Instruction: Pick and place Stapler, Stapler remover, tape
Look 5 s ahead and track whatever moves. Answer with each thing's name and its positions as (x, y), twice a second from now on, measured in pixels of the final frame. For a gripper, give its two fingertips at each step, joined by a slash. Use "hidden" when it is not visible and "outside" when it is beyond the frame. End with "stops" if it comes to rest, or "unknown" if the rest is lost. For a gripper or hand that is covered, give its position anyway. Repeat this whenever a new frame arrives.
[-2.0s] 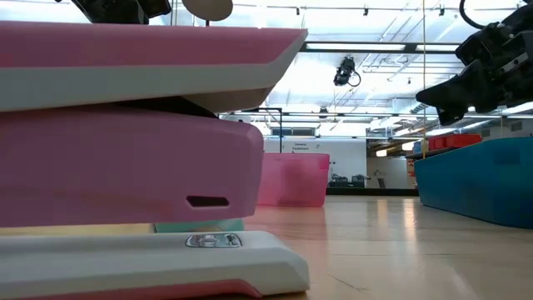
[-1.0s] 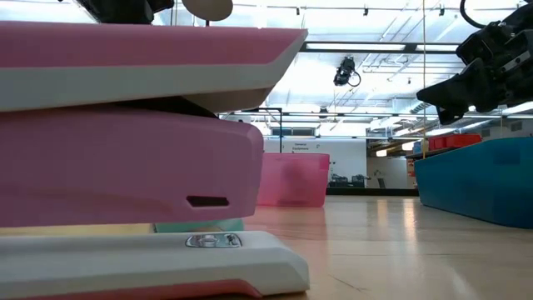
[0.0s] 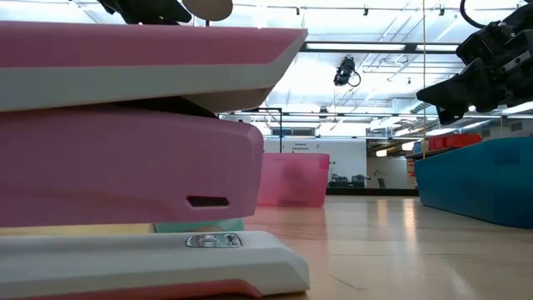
robot's left gripper: (198, 37)/(191, 14) (205, 27)/(198, 3) (214, 41)/(209, 19) (231, 52)/(226, 28) (210, 91)/(202, 61) (190, 119)/(191, 85) (188, 155)/(209, 134) (181, 166)/(200, 150) (179, 179)/(195, 169) (178, 188)/(192, 181) (176, 187)/(185, 182)

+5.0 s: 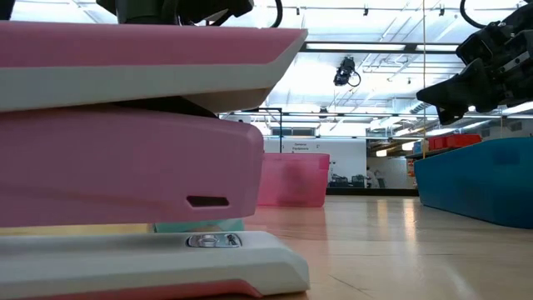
robot's left gripper: (176, 187)/(185, 182) (179, 186)/(182, 184) (182, 184)/(182, 184) (189, 150)/(189, 150) (154, 101)/(154, 101) (131, 86)/(131, 86) (130, 91)/(130, 91) (132, 96)/(132, 96) (113, 115)/(113, 115) (94, 135)/(94, 135) (102, 138)/(102, 138)

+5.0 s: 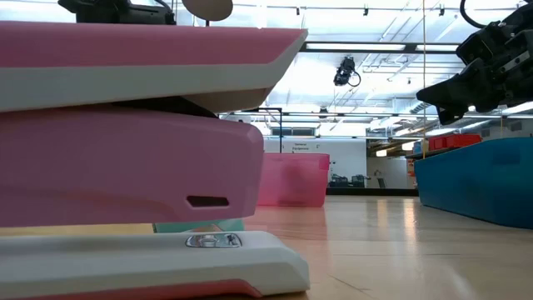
robot's left gripper: (102, 138)/(102, 138) (102, 136)/(106, 139) (109, 136)/(115, 136) (133, 108)/(138, 99) (142, 98)/(149, 77) (182, 98)/(191, 63) (200, 129)/(207, 96) (214, 103)/(217, 61) (223, 122)/(231, 90) (201, 185)/(212, 173) (201, 185)/(213, 174)

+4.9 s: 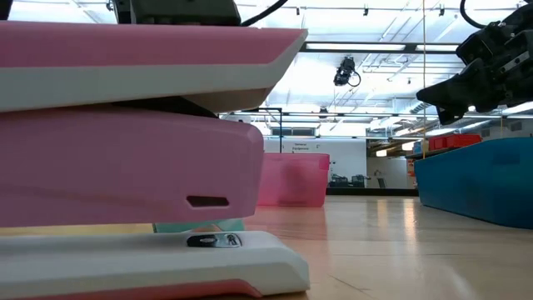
teal tape dispenser: (198, 218) (198, 218) (195, 217) (195, 217) (195, 216) (192, 214) (184, 208) hidden hidden hidden hidden
robot's left gripper: (201, 185)/(213, 174) (201, 188)/(214, 177) (199, 197)/(212, 188) (194, 198)/(205, 189) (198, 196)/(205, 190) (202, 189)/(207, 185) (205, 187)/(206, 186) (205, 177)/(205, 177) (171, 123)/(171, 123) (140, 102)/(140, 102) (124, 91)/(124, 91)

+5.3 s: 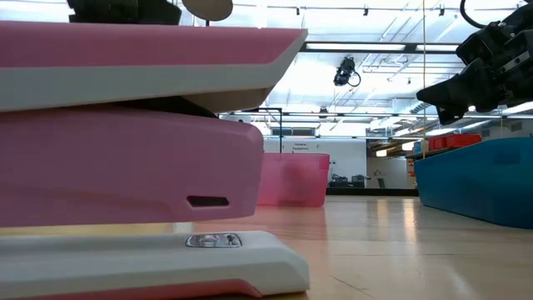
robot's left gripper: (119, 97)/(119, 97) (95, 113)/(95, 113) (84, 127)/(84, 127) (70, 158)/(70, 158) (77, 159)/(78, 159) (83, 156)/(89, 159) (80, 157)/(90, 160) (129, 123)/(137, 112) (151, 87)/(159, 70) (153, 66)/(147, 18) (175, 40)/outside

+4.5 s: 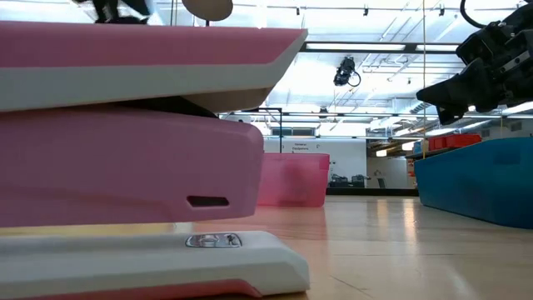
pink and white stapler: (129, 160) (129, 160) (129, 160) (129, 160) (129, 160) (129, 160) (129, 160) (129, 161) (130, 164) (146, 157) (154, 105)
robot's left gripper: (153, 66)/(147, 18) (175, 40)/outside (161, 12)/outside outside (131, 66)/outside (119, 107)/outside (102, 138)/outside (76, 177)/outside (62, 173)/outside (130, 164)/(106, 149) (196, 83)/(193, 69)

